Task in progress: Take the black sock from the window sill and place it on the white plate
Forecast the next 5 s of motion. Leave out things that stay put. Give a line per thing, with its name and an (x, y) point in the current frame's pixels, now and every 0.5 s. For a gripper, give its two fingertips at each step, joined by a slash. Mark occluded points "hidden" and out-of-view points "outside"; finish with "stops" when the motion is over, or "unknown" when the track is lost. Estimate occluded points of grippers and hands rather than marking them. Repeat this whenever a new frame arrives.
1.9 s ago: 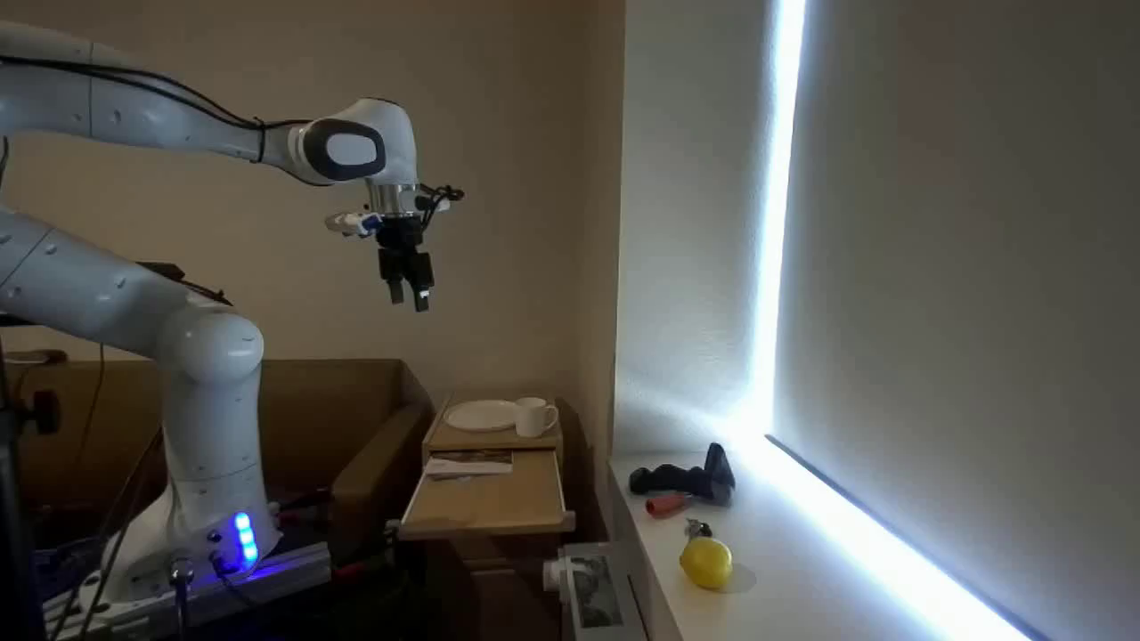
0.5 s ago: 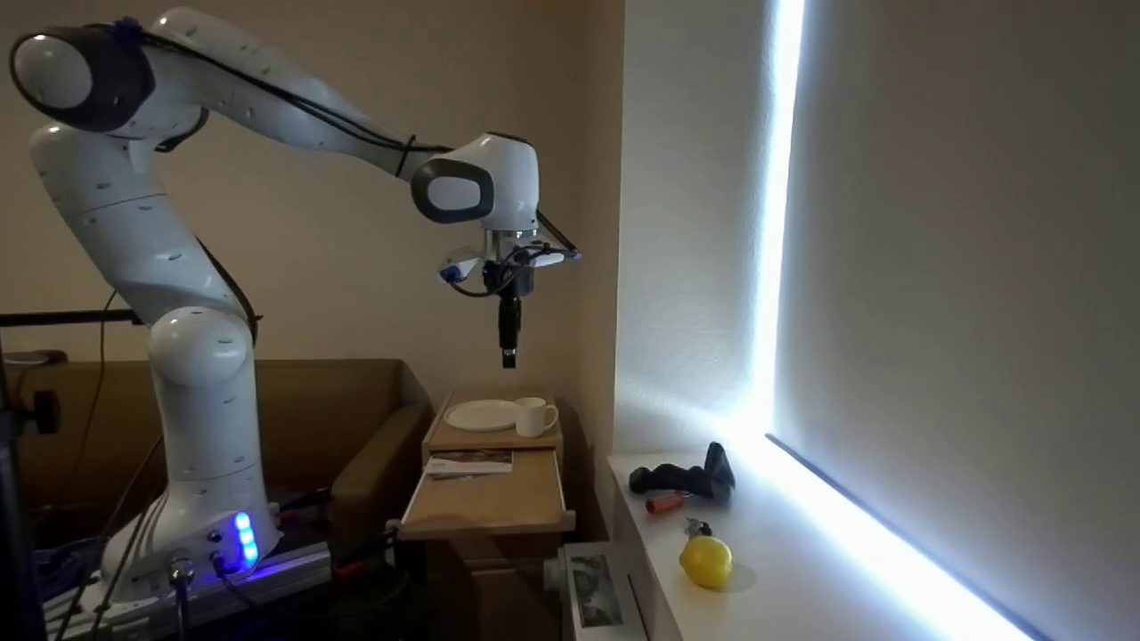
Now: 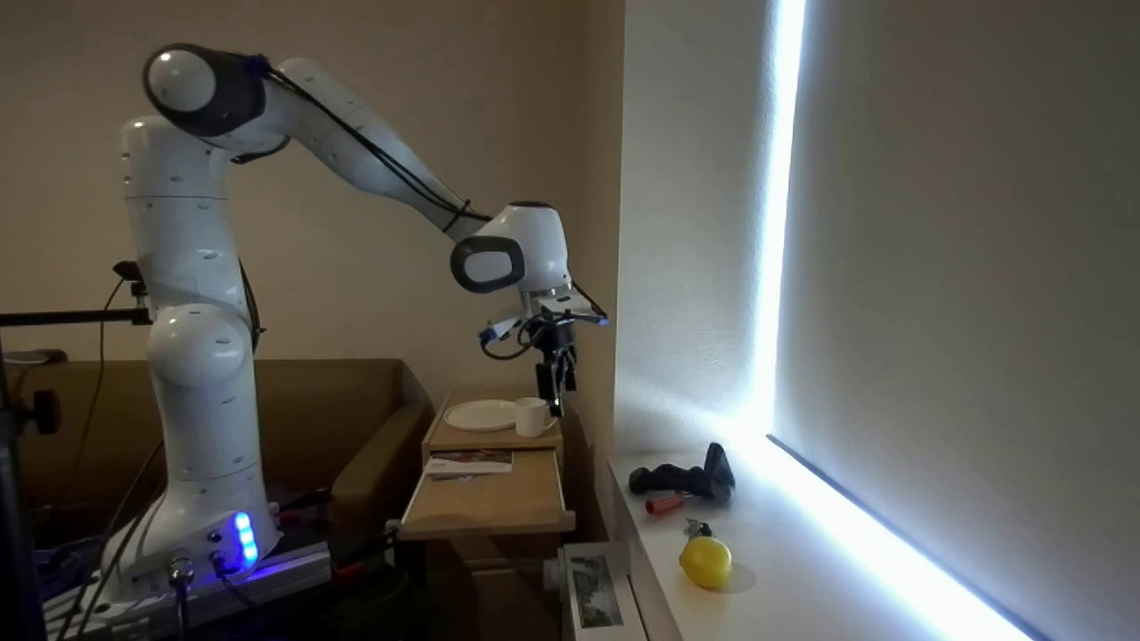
gripper: (561, 415)/(572, 392) (587, 426)/(608, 400) (619, 436)/(638, 407) (635, 459)/(656, 430) (642, 463)/(660, 434) (656, 487)/(670, 457) (659, 488)/(669, 466) (665, 488)/(670, 482) (670, 444)/(670, 443) (650, 440)/(664, 427) (634, 470)/(652, 447)

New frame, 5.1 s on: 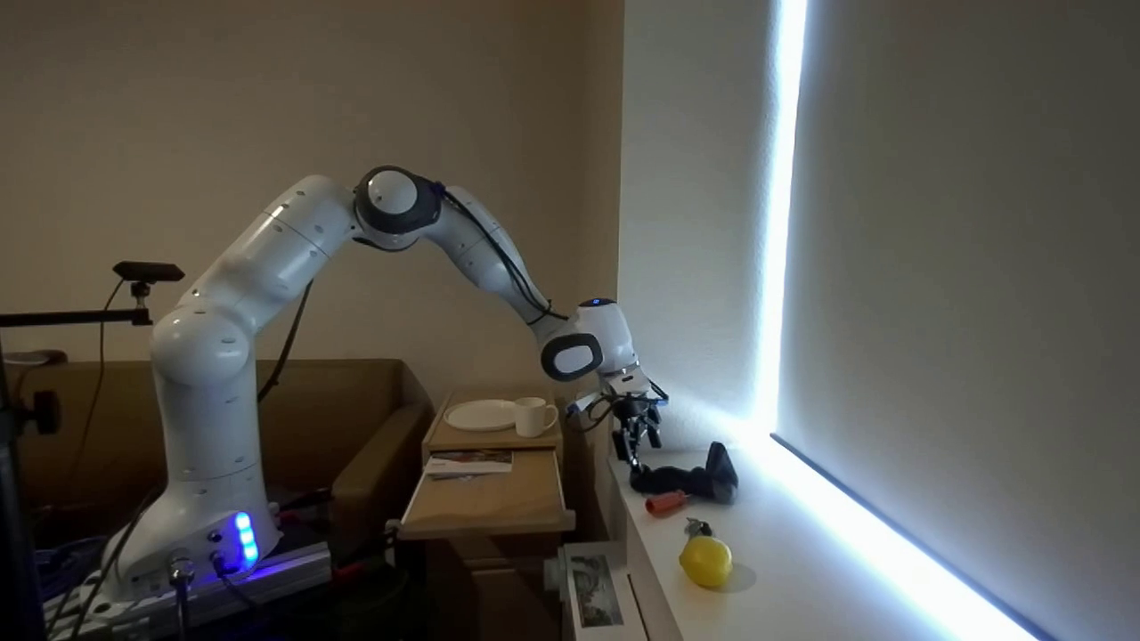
black sock: (691, 481) (691, 481) (691, 481) (691, 481) (693, 477) (694, 473) (696, 469) (668, 455) (579, 421) (556, 417) (519, 393)
gripper: (640, 472)/(656, 448) (652, 479)/(663, 455) (651, 480)/(662, 454) (649, 497)/(661, 473) (658, 493)/(666, 478) (664, 489)/(666, 486) (673, 475)/(674, 473) (641, 419)/(642, 418) (569, 385)/(569, 384) (541, 376)/(541, 374) (499, 363)/(498, 363)

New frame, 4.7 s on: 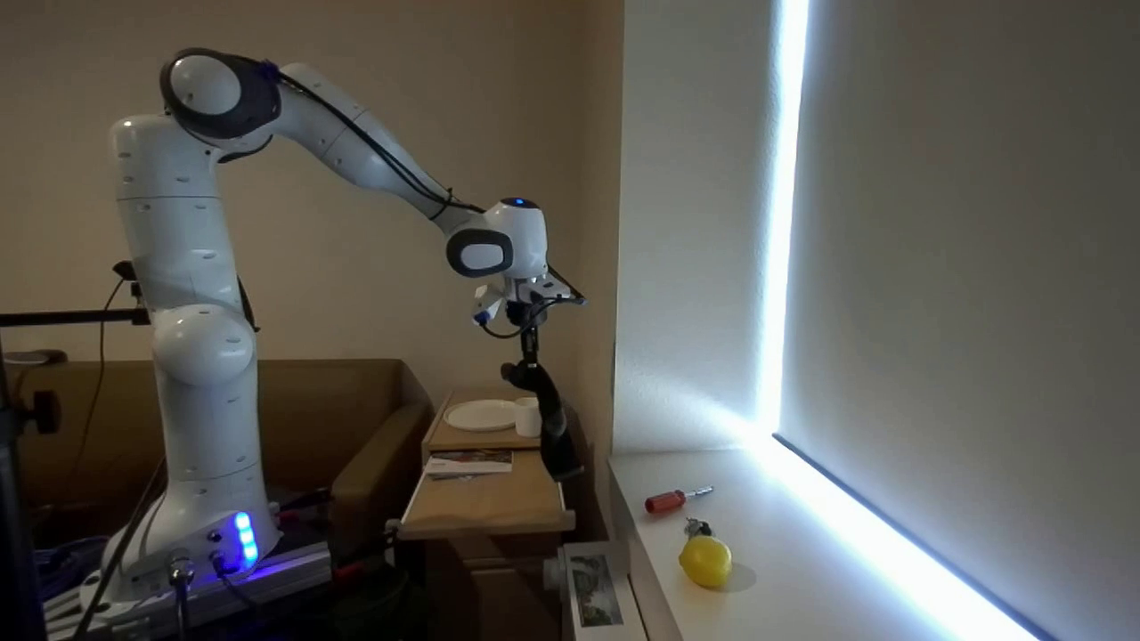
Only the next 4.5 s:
black sock: (550, 417) (494, 375) (479, 369) (463, 337) (468, 345) (473, 360) (478, 375) (481, 391) (486, 400) (489, 402)
gripper: (532, 375)/(532, 374) (474, 344)/(473, 343) (461, 337)/(460, 336) (452, 311)/(450, 310) (460, 317)/(458, 316) (464, 337)/(463, 336) (471, 349)/(470, 348) (469, 370)/(468, 369) (471, 385)/(470, 384) (483, 386)/(481, 386)

